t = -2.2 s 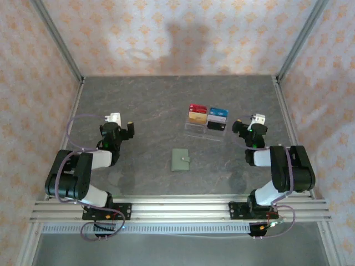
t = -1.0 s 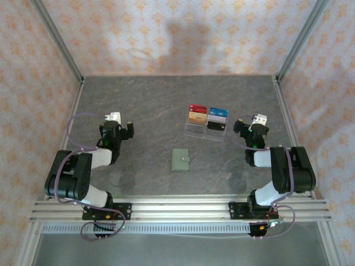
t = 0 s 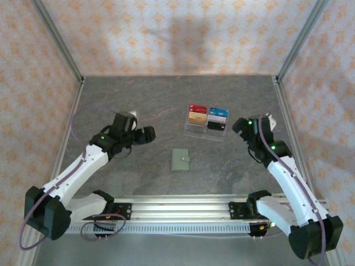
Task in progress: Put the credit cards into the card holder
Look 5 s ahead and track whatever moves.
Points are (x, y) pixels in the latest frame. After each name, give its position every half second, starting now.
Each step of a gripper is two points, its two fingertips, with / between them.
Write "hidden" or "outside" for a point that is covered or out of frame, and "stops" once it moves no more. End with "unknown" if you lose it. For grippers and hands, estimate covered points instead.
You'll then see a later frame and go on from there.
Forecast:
robot's left gripper: (136, 136)/(152, 133) (161, 157)/(169, 156) (167, 163)/(173, 163) stops
robot's right gripper: (240, 125)/(256, 138) (200, 152)/(215, 154) (183, 154)/(194, 154) (183, 157)/(193, 157) (180, 159)/(191, 158) (181, 158)/(189, 158) (184, 157)/(187, 157) (179, 156)/(186, 156) (181, 157)/(186, 157) (180, 157)/(187, 157) (184, 156)/(184, 156)

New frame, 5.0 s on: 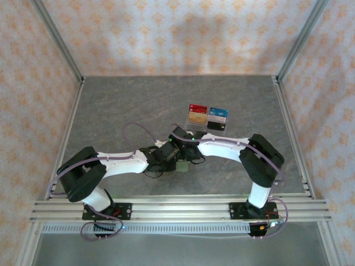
robot's left gripper: (169, 165)/(171, 165) (169, 164)/(171, 164) (169, 164)/(171, 164) (169, 164)/(171, 164) (169, 164)/(171, 164) (168, 164)/(171, 164) (167, 164)/(170, 163) (165, 164)/(170, 164) (166, 165)/(172, 165) (158, 163)/(165, 162) (141, 161)/(150, 158)
robot's right gripper: (184, 156)/(184, 156) (193, 161)/(193, 161) (199, 154)/(206, 155) (186, 155)/(186, 155) (194, 162)/(194, 162) (189, 160)/(193, 161) (186, 159)/(192, 160) (181, 158)/(189, 159) (177, 157)/(185, 158) (174, 158)/(180, 159) (171, 162)/(178, 161)

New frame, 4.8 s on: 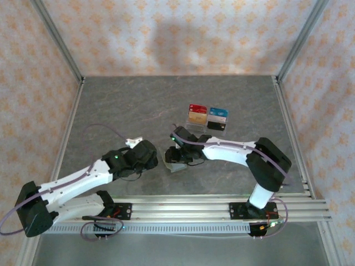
green card holder wallet: (174, 159) (174, 158) (176, 157) (179, 158) (182, 159) (182, 159) stops
robot's left gripper: (145, 162)/(154, 159) (142, 158)/(152, 155) (150, 157)/(158, 155) (154, 158)/(161, 157) (157, 158)/(164, 157) stops
robot's right gripper: (168, 159)/(175, 160) (172, 161)/(181, 159) (173, 160)/(185, 158) (178, 161)/(191, 161) (177, 161)/(191, 161) (181, 155)/(193, 155) (187, 155)/(196, 153) (186, 153)/(195, 151) (186, 154)/(193, 153) (188, 154)/(190, 153) (184, 155)/(188, 154)

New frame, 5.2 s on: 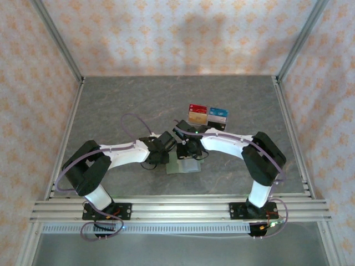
robot's right gripper: (181, 156)/(187, 156) (172, 155)/(183, 156) (171, 152)/(182, 156) (168, 151)/(179, 157) (165, 151)/(174, 158) (159, 142)/(168, 150) (175, 139)/(182, 142) (194, 161)/(197, 162) (196, 159)/(199, 160) (194, 128)/(204, 128) (197, 127)/(203, 124)

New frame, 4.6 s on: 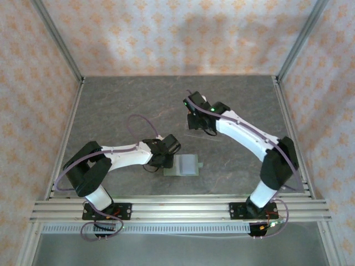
robot's right gripper: (193, 122)/(203, 121) (196, 127)/(202, 123) (194, 127)/(198, 124) (194, 125)/(197, 123) (196, 123)/(196, 122) (196, 118)/(196, 118) (196, 128)/(196, 128) (186, 153)/(186, 153) (184, 154)/(184, 154) stops

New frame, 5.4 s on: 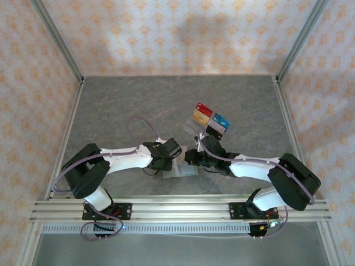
pale pink credit card: (183, 156) (181, 158) (180, 160) (180, 163) (180, 165) (179, 166) (179, 167) (178, 167) (178, 168) stops
robot's right gripper: (184, 156)/(184, 156) (183, 158)/(183, 158) (183, 161)/(183, 161) (184, 164)/(184, 164) (182, 166)/(182, 166) (181, 166)/(181, 166) (183, 167)/(183, 167) (182, 167)/(182, 167) (180, 167)/(180, 167) (182, 168)/(182, 168) (183, 171)/(183, 171)

